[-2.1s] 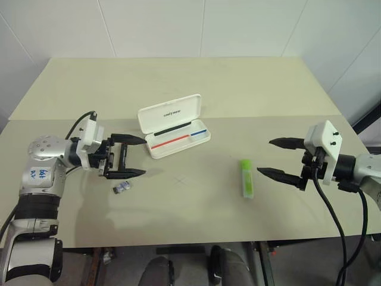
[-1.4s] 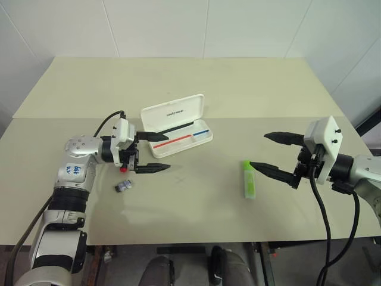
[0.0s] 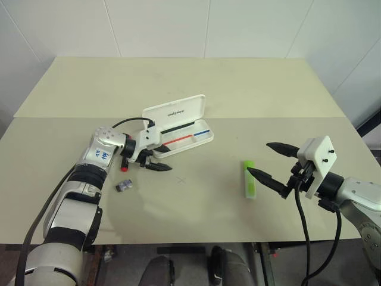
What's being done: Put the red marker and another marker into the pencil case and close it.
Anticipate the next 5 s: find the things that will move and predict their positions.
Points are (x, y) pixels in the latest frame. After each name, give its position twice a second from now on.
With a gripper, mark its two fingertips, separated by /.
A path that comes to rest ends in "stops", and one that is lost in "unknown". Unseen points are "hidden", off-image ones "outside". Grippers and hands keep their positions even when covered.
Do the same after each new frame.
white pencil case: (177, 126) (182, 127) (185, 135) (186, 143) (190, 159) (193, 167) stops
left gripper: (171, 150)/(173, 169) (168, 151)/(170, 156) (168, 160)/(170, 164) (168, 169)/(169, 174) (167, 184)/(168, 188) (169, 190)/(169, 194) (183, 187)/(178, 207) (195, 182)/(186, 214) (201, 169)/(195, 205) (195, 132)/(201, 172) (158, 125)/(177, 153)
right gripper: (266, 144)/(246, 167) (266, 141)/(246, 165) (268, 154)/(251, 180) (270, 170)/(256, 199) (272, 179)/(260, 210) (274, 176)/(261, 206) (274, 175)/(260, 204) (274, 175)/(260, 204) (271, 172)/(257, 202) (251, 161)/(241, 197) (241, 167)/(235, 204)

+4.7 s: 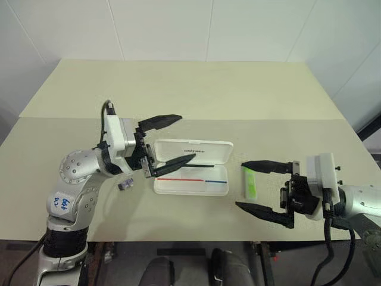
red and black marker: hidden hidden hidden (130, 153) (138, 153) (152, 152) (151, 152) (150, 152) (150, 152) (136, 148) (132, 144)
left gripper: (182, 117)/(196, 154) (141, 130)/(164, 153) (101, 143)/(133, 151) (79, 153)/(117, 152) (91, 156)/(125, 156) (96, 153)/(133, 155) (111, 142)/(147, 142) (124, 144)/(155, 147) (141, 145)/(154, 146) (132, 139)/(140, 141) (130, 136)/(137, 139)
right gripper: (241, 164)/(235, 203) (241, 169)/(236, 204) (241, 173)/(236, 206) (245, 173)/(241, 206) (258, 164)/(255, 201) (264, 155)/(259, 192) (263, 154)/(256, 190) (268, 156)/(260, 192) (270, 158)/(261, 193) (271, 146)/(259, 183) (262, 144)/(250, 181)

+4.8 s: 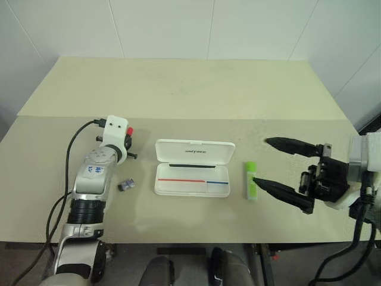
red and black marker: (127, 144) (139, 145) (151, 147) (168, 159) (189, 166) (193, 167) (195, 165) (197, 171) (196, 175) stops
left gripper: (123, 135)/(131, 136) (141, 137)/(147, 142) (159, 139)/(163, 148) (178, 152)/(180, 162) (199, 161)/(199, 170) (203, 162)/(203, 170) (205, 161)/(205, 168) (208, 159)/(203, 166) (209, 159)/(203, 166) (208, 159)/(205, 165) (207, 160)/(207, 165)
right gripper: (266, 140)/(252, 178) (257, 151)/(246, 186) (249, 161)/(240, 195) (250, 167)/(240, 199) (254, 170)/(241, 202) (256, 171)/(241, 201) (256, 171)/(240, 200) (257, 169)/(240, 198) (257, 167)/(241, 196) (257, 165)/(241, 195) (257, 164)/(242, 193)

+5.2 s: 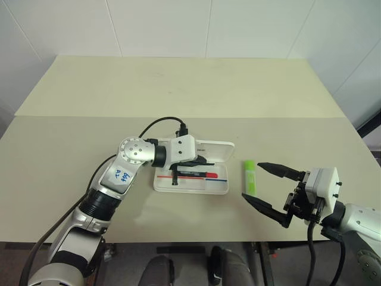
green highlighter: (250, 179) (250, 179) (250, 179) (250, 179) (250, 179) (250, 179) (250, 179) (250, 179) (250, 179) (242, 176) (266, 151)
left gripper: (207, 160)/(208, 164) (210, 159)/(209, 164) (207, 133)/(208, 141) (183, 117)/(188, 148) (178, 123)/(183, 163) (178, 149)/(180, 188) (177, 162)/(175, 200) stops
right gripper: (257, 164)/(242, 193) (257, 161)/(242, 191) (257, 163)/(243, 192) (256, 163)/(244, 193) (258, 166)/(246, 194) (263, 166)/(245, 187) (264, 167)/(242, 181) (263, 170)/(240, 181) (257, 174)/(235, 185) (251, 175)/(237, 183) (275, 153)/(264, 158)

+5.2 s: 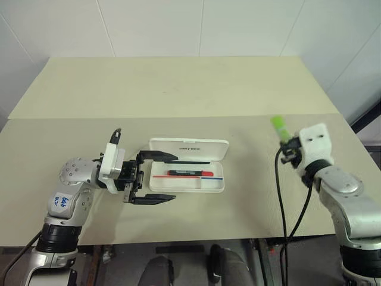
green highlighter: (284, 135) (246, 111) (220, 168) (195, 183) (176, 185) stops
left gripper: (179, 158)/(177, 197) (179, 157)/(177, 194) (170, 165)/(168, 201) (158, 172)/(156, 207) (154, 174)/(153, 209) (155, 174)/(154, 210) (155, 174)/(155, 209) (157, 170)/(160, 206) (159, 164)/(169, 200) (144, 164)/(158, 197) (120, 167)/(136, 196)
right gripper: (293, 138)/(281, 143) (255, 113)/(242, 122) (227, 164)/(222, 176) (201, 177)/(200, 191) (182, 178)/(182, 191) (179, 174)/(180, 189) (177, 169)/(178, 192) (183, 168)/(186, 199) (195, 170)/(197, 203) (205, 167)/(206, 201) (209, 165)/(209, 198)

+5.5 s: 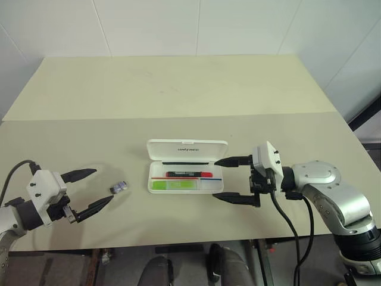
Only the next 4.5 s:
small purple-wrapped eraser: (118, 188) (118, 188) (118, 188) (119, 173) (119, 154) (153, 145) (186, 136) (214, 145) (226, 176) (225, 177)
left gripper: (97, 170)/(114, 196) (105, 173)/(117, 195) (118, 177)/(126, 198) (119, 166)/(124, 180) (121, 151)/(124, 157) (155, 142)/(157, 149) (188, 133)/(190, 142) (214, 141)/(217, 151) (226, 172)/(228, 182) (226, 173)/(227, 182)
right gripper: (214, 163)/(212, 195) (217, 163)/(212, 194) (220, 161)/(213, 191) (223, 160)/(215, 189) (226, 160)/(217, 189) (244, 175)/(237, 208) (262, 190)/(256, 228) (282, 193)/(274, 230) (288, 180)/(274, 212) (283, 178)/(268, 209)

